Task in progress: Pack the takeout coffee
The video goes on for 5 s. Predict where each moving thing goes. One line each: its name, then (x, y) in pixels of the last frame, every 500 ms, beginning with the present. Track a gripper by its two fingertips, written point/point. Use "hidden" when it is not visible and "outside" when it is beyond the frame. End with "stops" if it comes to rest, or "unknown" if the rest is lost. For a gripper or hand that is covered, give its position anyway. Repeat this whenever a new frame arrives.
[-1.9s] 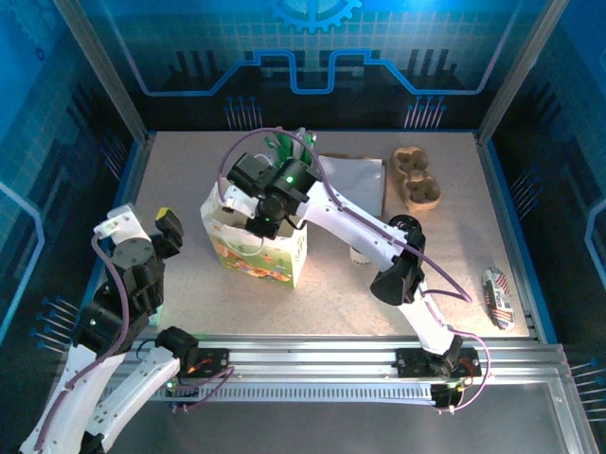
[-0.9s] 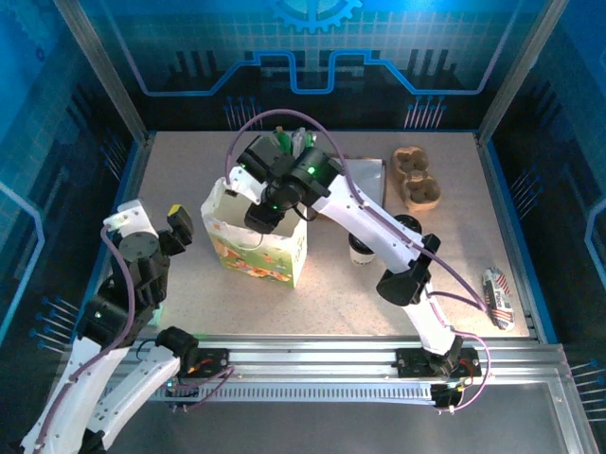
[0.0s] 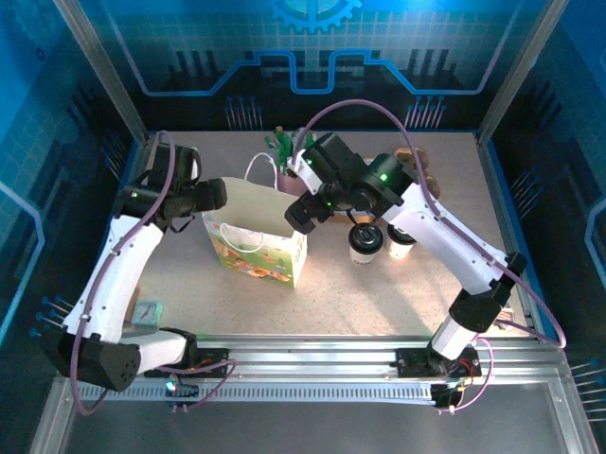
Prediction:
printed paper gift bag: (256, 234) (256, 234) (253, 238) (262, 253) (272, 265) (279, 271) (282, 267) (282, 264) (286, 249) (290, 222) (291, 223)
brown pulp cup carrier: hidden hidden (257, 252) (266, 260) (278, 267) (286, 267) (288, 260) (289, 256) (289, 249) hidden hidden
robot's left gripper: (187, 196)/(218, 193) (206, 203)/(217, 201) (209, 212)/(209, 212) (212, 243)/(212, 243) (227, 255)/(228, 255) (218, 260)/(232, 259) (215, 260)/(235, 261) (220, 257)/(241, 258) (222, 253)/(245, 254) (216, 250)/(242, 252) (202, 236)/(239, 240)
robot's right gripper: (296, 216)/(325, 188) (296, 213)/(325, 191) (290, 217)/(315, 199) (289, 244)/(311, 224) (305, 277)/(324, 256) (308, 286)/(326, 265) (311, 283)/(329, 262) (312, 265)/(333, 245) (303, 235)/(325, 216) (296, 203)/(321, 185) (324, 181)/(360, 164)

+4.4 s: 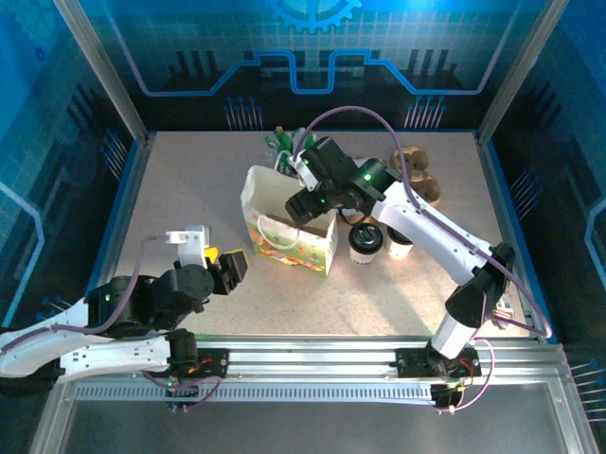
white coffee cup with black lid: (364, 244) (364, 244) (364, 244) (364, 244) (363, 244) (363, 244) (363, 245) (366, 245) (371, 239) (374, 226) (365, 223)
robot's left gripper: (218, 250)/(242, 252) (209, 241)/(242, 245) (198, 218)/(238, 218) (204, 207)/(239, 196) (211, 207)/(244, 196) stops
robot's right gripper: (296, 209)/(321, 190) (305, 183)/(339, 162) (358, 216)/(393, 206) (357, 243)/(386, 233) (356, 244)/(381, 235) (355, 244)/(378, 234) (355, 244)/(376, 235) (362, 244)/(382, 236) (368, 241)/(388, 233) (375, 230)/(395, 221) (371, 231)/(389, 217)

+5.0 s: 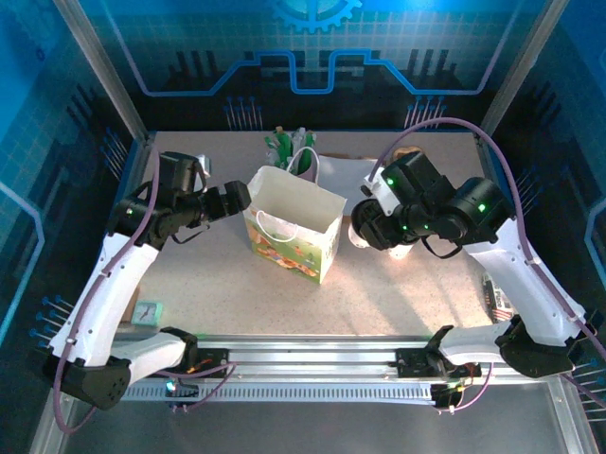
white coffee cup with black lid: (365, 223) (355, 212) (344, 201) (323, 197) (314, 199) (310, 206) (311, 215) (312, 220) (312, 223) (312, 228) (312, 230)
robot's right gripper: (371, 230)/(389, 216) (364, 225)/(381, 209) (350, 211)/(368, 193) (326, 207)/(342, 189) (311, 205)/(326, 188) (309, 209)/(324, 193) (312, 216)/(327, 201) (310, 219)/(325, 204) (310, 222)/(324, 207) (311, 227)/(325, 213) (309, 231)/(322, 217)

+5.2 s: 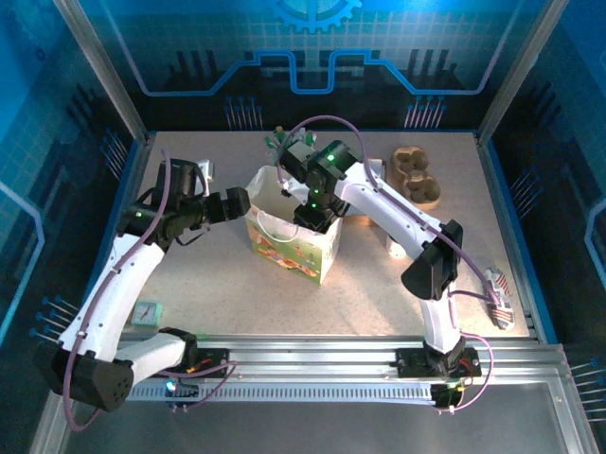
printed paper gift bag: (294, 224) (294, 224) (295, 224) (300, 225) (304, 226) stops
robot's right gripper: (310, 231)/(323, 217) (309, 236)/(322, 223) (309, 240)/(322, 227) stops

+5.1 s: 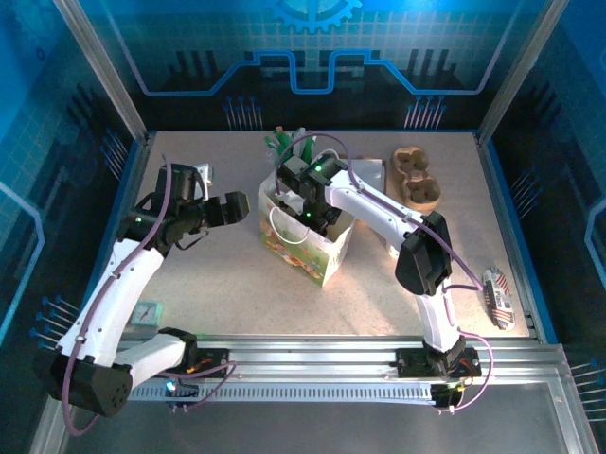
white coffee cup with black lid: (316, 240) (316, 240) (316, 241) (314, 237) (314, 229) (315, 219) (316, 210) (316, 204) (318, 197) (326, 187) (345, 174)
robot's right gripper: (306, 241)/(318, 229) (306, 241)/(319, 229) (307, 242)/(319, 229) (307, 241)/(320, 229) (305, 221)/(318, 208) (309, 213)/(323, 199) (311, 208)/(326, 194) (313, 200)/(328, 186) (317, 195)/(333, 181) (325, 191)/(341, 177) (347, 180)/(366, 165)

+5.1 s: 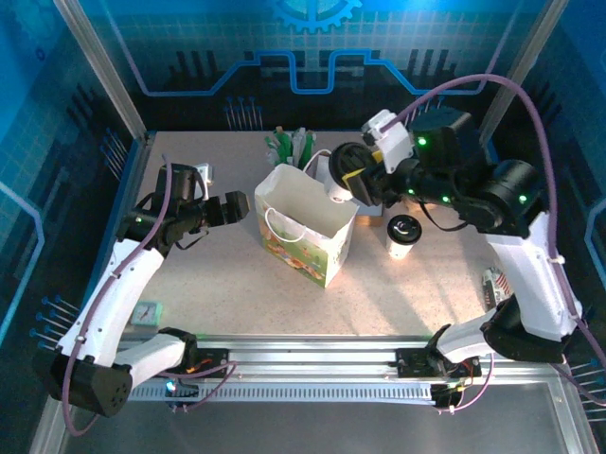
white coffee cup with black lid: (347, 172) (386, 208) (386, 256) (382, 272) stops
robot's right gripper: (352, 177)/(371, 162) (390, 200)/(411, 189) (384, 260)/(402, 254) (377, 267)/(396, 264) (374, 268)/(400, 263) (377, 268)/(406, 261) (376, 273)/(407, 262) (372, 271)/(401, 261) stops

